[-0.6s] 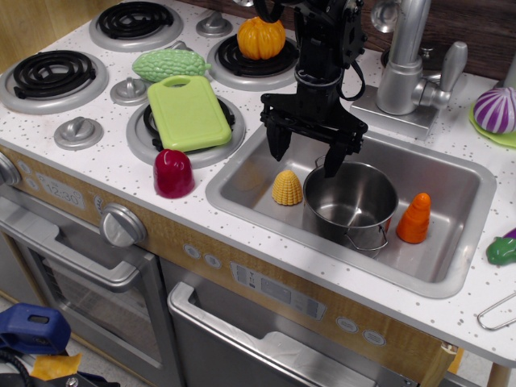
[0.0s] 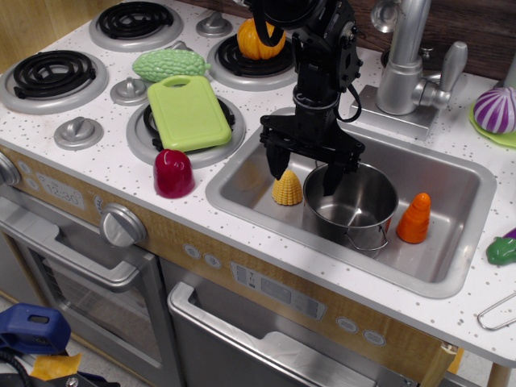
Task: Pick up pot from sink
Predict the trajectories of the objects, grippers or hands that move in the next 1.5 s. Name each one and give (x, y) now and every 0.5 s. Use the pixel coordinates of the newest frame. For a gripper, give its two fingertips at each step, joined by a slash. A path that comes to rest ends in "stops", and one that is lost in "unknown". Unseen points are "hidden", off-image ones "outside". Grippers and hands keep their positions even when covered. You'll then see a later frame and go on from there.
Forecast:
steel pot: (350, 206) (349, 206) (346, 206) (343, 198)
black robot gripper: (277, 179)/(328, 195) (283, 197)/(323, 211) (292, 207)/(306, 210) (292, 187)/(306, 189)

